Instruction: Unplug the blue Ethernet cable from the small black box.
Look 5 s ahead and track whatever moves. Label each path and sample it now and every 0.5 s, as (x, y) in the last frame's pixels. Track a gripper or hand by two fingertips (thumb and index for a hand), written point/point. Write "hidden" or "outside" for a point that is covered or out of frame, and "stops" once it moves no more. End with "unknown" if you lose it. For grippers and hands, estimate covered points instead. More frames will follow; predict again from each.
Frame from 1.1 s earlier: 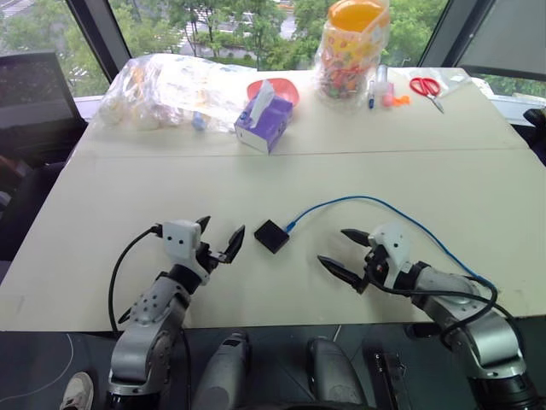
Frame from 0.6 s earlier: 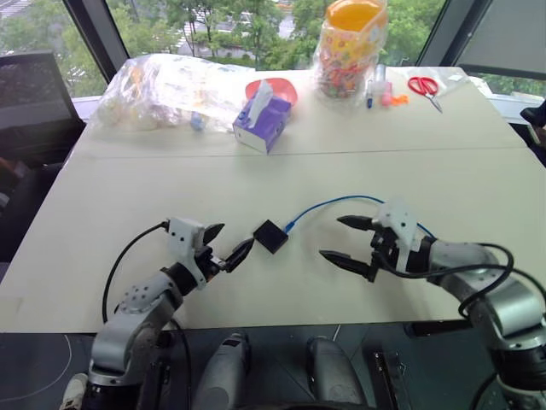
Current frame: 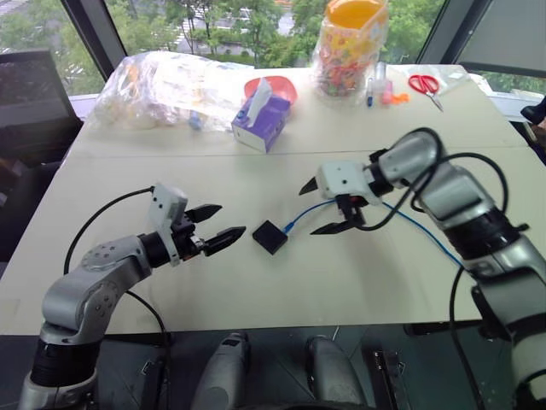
small black box: (271, 237) (267, 236) (261, 215) (257, 190) (253, 164) (250, 176) (244, 186) (238, 192) (232, 192) stops
blue Ethernet cable: (392, 209) (388, 208) (382, 206) (378, 203) (374, 201) (370, 204) (365, 208) (361, 211) (356, 214) stops
left gripper: (223, 207)/(247, 227) (218, 208)/(244, 228) (220, 198)/(247, 218) (224, 185)/(249, 205) (227, 172)/(251, 191) (239, 173)/(254, 188) (246, 181)/(250, 190) (241, 189)/(244, 198) (235, 190)/(237, 198) stops
right gripper: (299, 195)/(310, 233) (280, 210)/(301, 241) (277, 198)/(292, 218) (278, 184)/(286, 191) (279, 169)/(279, 163) (276, 180)/(276, 173) (273, 197)/(273, 180) (269, 217)/(270, 185) (260, 206)/(263, 185) (257, 205)/(258, 192) (255, 207)/(258, 193)
human hand: (539, 126)/(543, 136) (529, 130)/(535, 140) (524, 126)/(533, 146) (523, 126)/(531, 147) (521, 126)/(530, 148) (519, 124)/(526, 144) (519, 123)/(524, 138) (521, 123)/(527, 138) (522, 125)/(527, 140) (520, 120)/(526, 134) (522, 120)/(527, 137)

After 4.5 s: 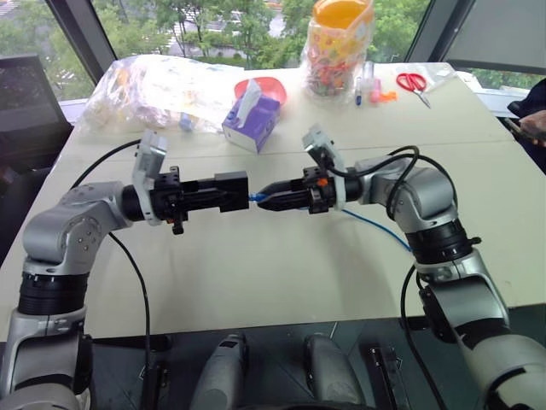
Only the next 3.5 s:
small black box: (231, 191) (233, 192) (234, 192) (236, 197) (231, 202) (230, 205) (253, 192) (254, 193)
blue Ethernet cable: (355, 214) (356, 215) (356, 215) (357, 216) (370, 210) (393, 199) (388, 201) (388, 202)
left gripper: (235, 189)/(237, 196) (235, 189)/(238, 197) (236, 190)/(239, 197) (237, 194)/(240, 203) (234, 198)/(237, 206) (234, 201)/(237, 209) (254, 186)/(259, 196) (255, 187)/(262, 199)
right gripper: (257, 205)/(258, 192) (255, 207)/(258, 193) (253, 209)/(258, 194) (253, 211)/(255, 200) (270, 200)/(271, 192) (303, 177)/(303, 172) (303, 170)/(310, 164) (311, 175)/(340, 163)

